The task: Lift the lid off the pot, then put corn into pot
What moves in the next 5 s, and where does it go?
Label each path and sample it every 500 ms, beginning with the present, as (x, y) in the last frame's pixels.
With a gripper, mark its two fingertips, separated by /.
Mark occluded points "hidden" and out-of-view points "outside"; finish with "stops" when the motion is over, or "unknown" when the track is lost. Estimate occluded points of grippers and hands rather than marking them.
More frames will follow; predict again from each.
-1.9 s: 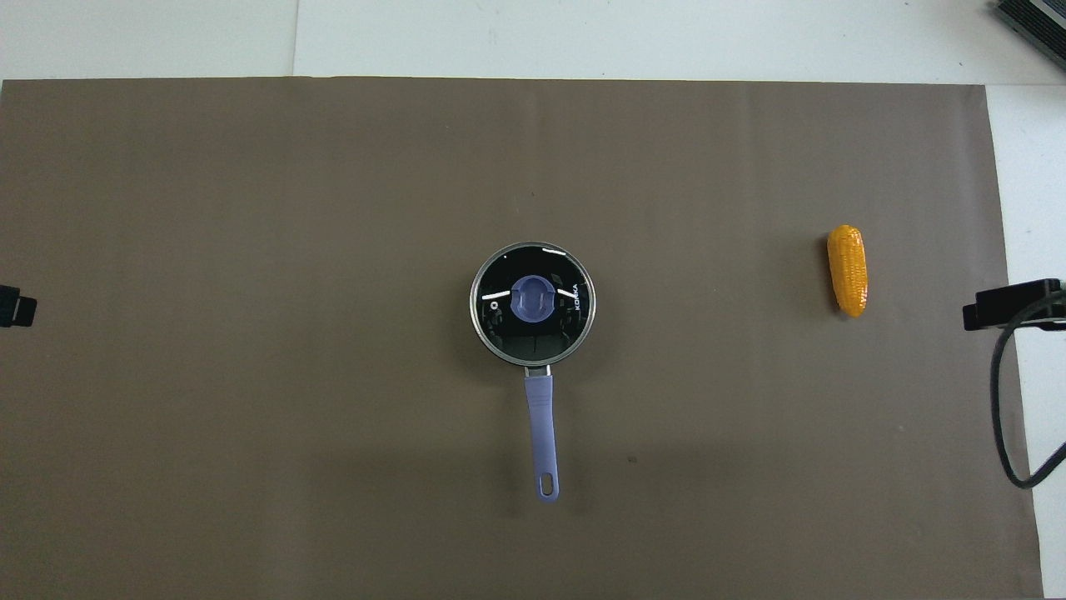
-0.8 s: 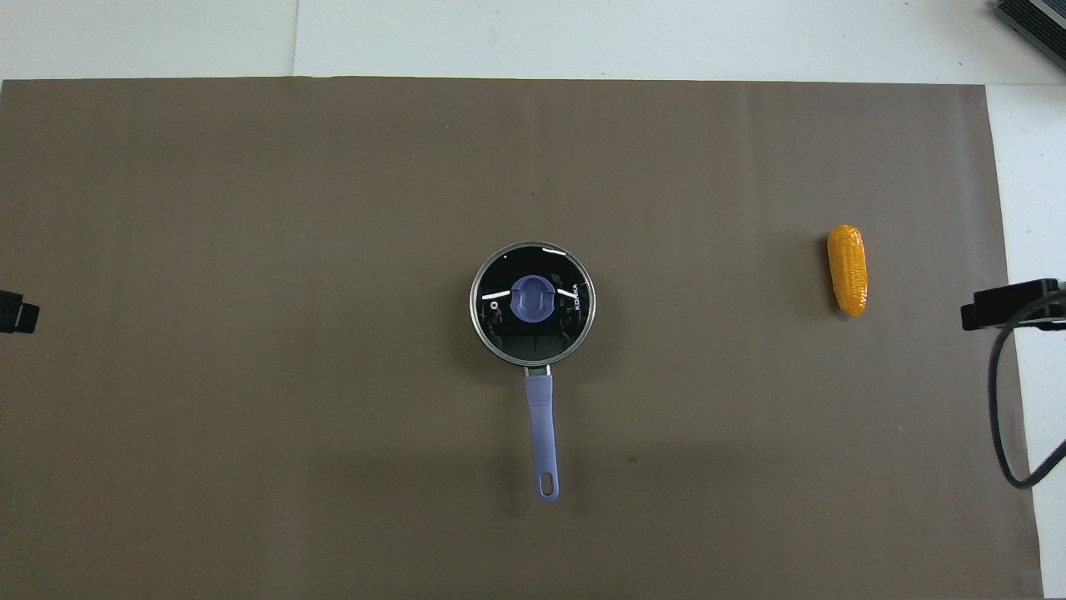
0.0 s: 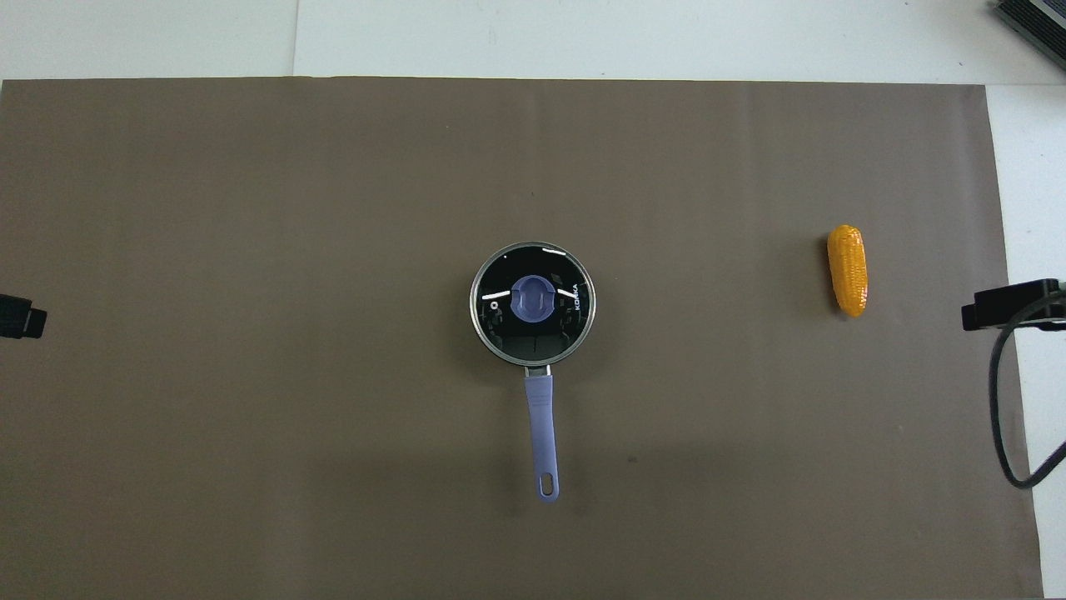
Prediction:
robot's left gripper: (28, 323)/outside (31, 317)/outside (32, 302)/outside (74, 287)/outside (176, 262)/(73, 242) (342, 263)/(251, 250) (468, 272)/(388, 262) (535, 282)/(464, 276) (567, 290)/(498, 286) (563, 301)/(498, 298) (553, 303)/(508, 300)
robot's right gripper: outside/(972, 318) outside/(971, 318) (1064, 320)/(966, 319) (1064, 320)/(965, 319) outside/(971, 316) (1052, 304)/(957, 302) (989, 282)/(907, 278) (893, 238)/(830, 235) (885, 239)/(827, 237) (871, 241)/(823, 239) (861, 228)/(836, 228)

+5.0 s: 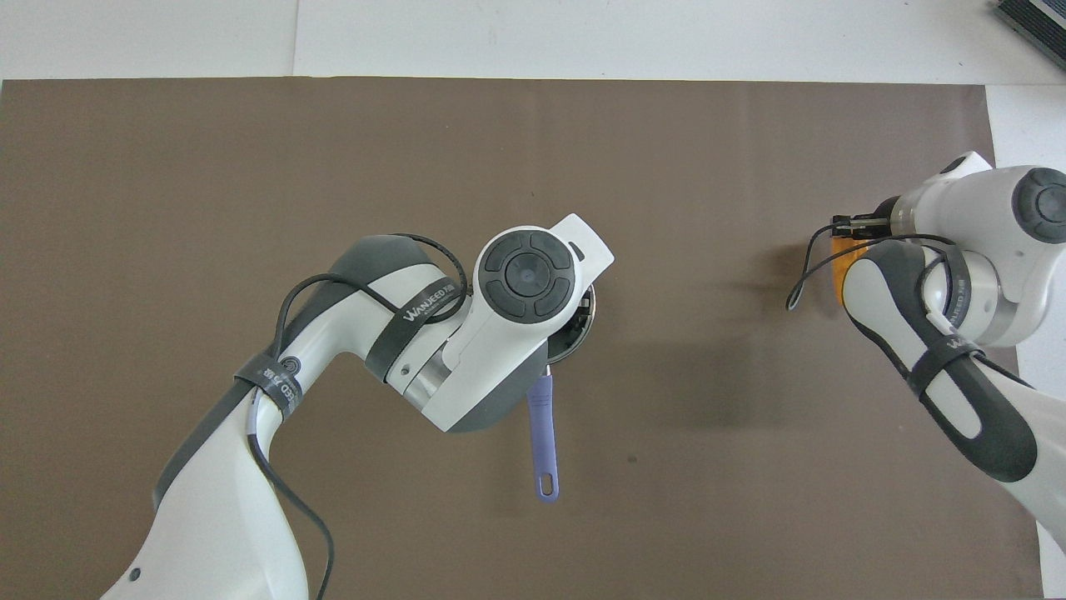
glass lid with blue knob: (533, 303) (533, 303) (472, 284) (396, 263) (301, 243) (230, 234) (213, 240) (221, 246) (224, 248) (227, 251) (230, 255)
yellow corn cob: (851, 268) (864, 272) (846, 293) (810, 311) (649, 292) (550, 292) (531, 304) (535, 316) (535, 318) (523, 319) (510, 321)
robot's left gripper: (555, 303)/(506, 300) (551, 303)/(509, 301) (542, 295)/(498, 293) (408, 255)/(360, 252) (309, 237)/(264, 232) (234, 229)/(190, 222) (210, 235)/(169, 229) (226, 244)/(188, 239) (225, 246)/(187, 240) (230, 249)/(193, 243) (233, 254)/(197, 248)
robot's right gripper: (860, 230)/(835, 229) (876, 230)/(848, 227) (891, 260)/(859, 253) (831, 270)/(800, 261) (667, 258)/(641, 242) (577, 258)/(553, 243) (559, 261)/(533, 255) (548, 274)/(522, 275) (547, 274)/(521, 275) (557, 271)/(508, 274) (605, 235)/(540, 233)

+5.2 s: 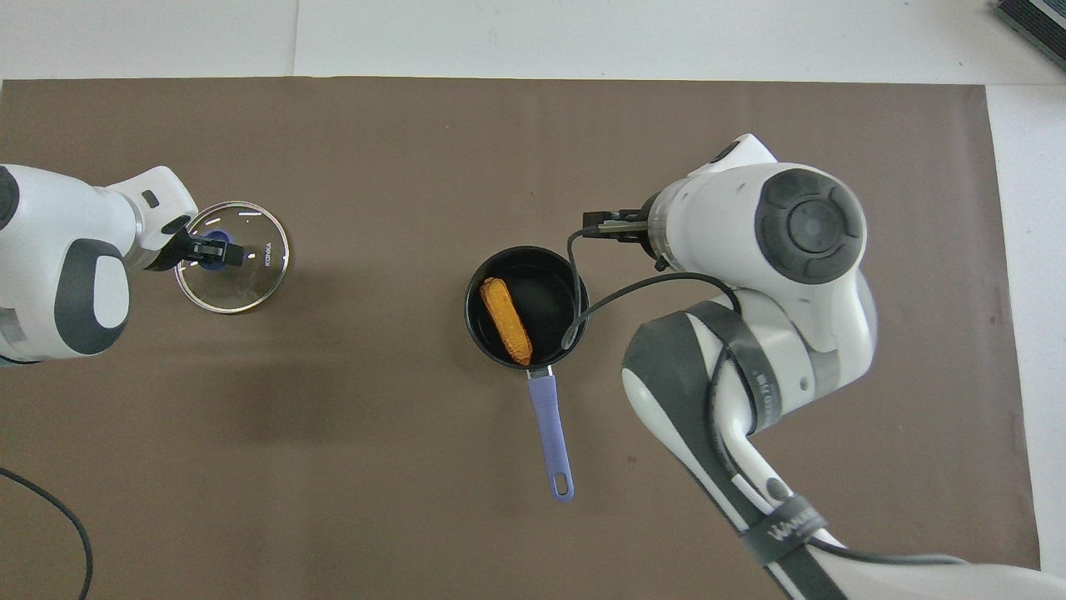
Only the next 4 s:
robot's left gripper: (236, 254)/(195, 248) (223, 234)/(161, 223) (136, 222)/(50, 202) (65, 251)/outside (59, 274)/outside (43, 290)/outside (17, 297)/outside (12, 297)/outside (11, 304)/outside
robot's right gripper: (676, 227)/(607, 225) (896, 264)/(811, 265) (1039, 278)/(945, 278) (1039, 280)/(945, 280) (1037, 287)/(943, 287) (1050, 300)/(955, 300) stops

